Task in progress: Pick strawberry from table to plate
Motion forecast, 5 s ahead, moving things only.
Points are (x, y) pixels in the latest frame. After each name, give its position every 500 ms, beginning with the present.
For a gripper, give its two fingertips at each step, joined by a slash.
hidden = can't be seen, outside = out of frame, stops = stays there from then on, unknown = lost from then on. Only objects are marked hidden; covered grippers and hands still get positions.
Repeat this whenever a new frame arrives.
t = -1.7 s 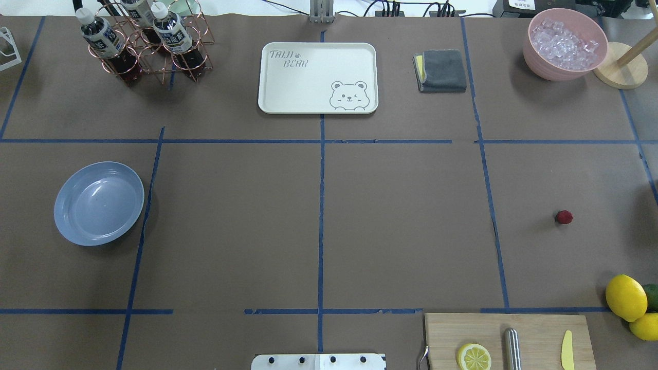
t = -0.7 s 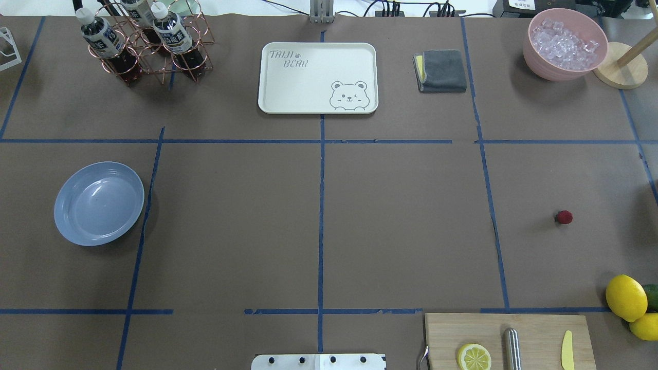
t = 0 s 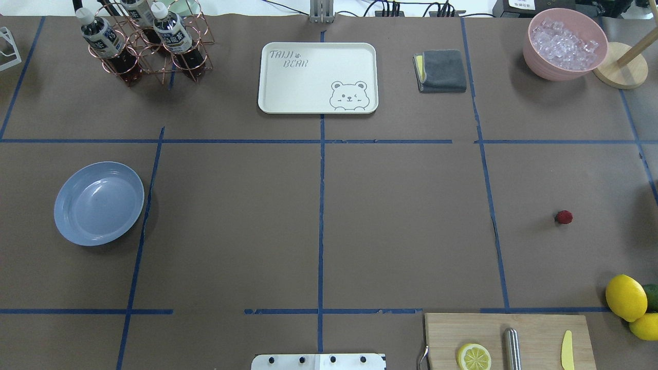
blue plate: (99, 203) (99, 203) (99, 203) (99, 203) (99, 203) (118, 198) (149, 189) (186, 186) (238, 197) (290, 208) (320, 216)
robot's left gripper: outside outside outside (15, 185)/(37, 193) (45, 211)/(63, 215) (60, 216)/(70, 218) (82, 210)/(84, 211) (156, 177)/(158, 177) (258, 196)/(260, 196) (279, 215)/(281, 214) (277, 217)/(280, 217)

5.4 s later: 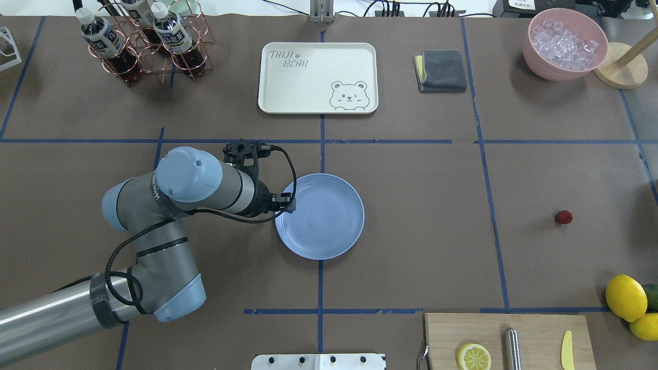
robot's left gripper: (269, 215)/(288, 214) (196, 158)/(233, 167) (26, 64)/(68, 84) outside outside outside stops
robot's right gripper: outside outside outside outside outside (640, 164)/outside (569, 187)/(607, 183) (550, 204)/(587, 200) (547, 211)/(583, 206) (545, 215)/(577, 210) (550, 215)/(574, 211)

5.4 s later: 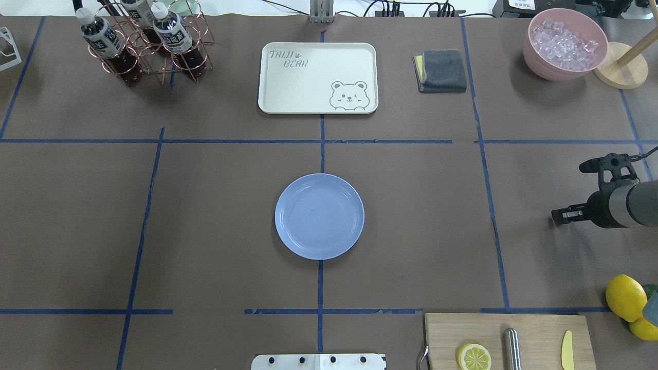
small red strawberry: hidden hidden (471, 183) (360, 184) hidden hidden (323, 214) stops
robot's right gripper: (552, 215)/(572, 212) (548, 212)/(561, 210) (462, 181)/(474, 180) (350, 180)/(364, 180) (311, 199)/(324, 199) (315, 209)/(328, 209) (311, 204)/(336, 204) (385, 138)/(424, 135) (575, 113)/(613, 99) outside outside

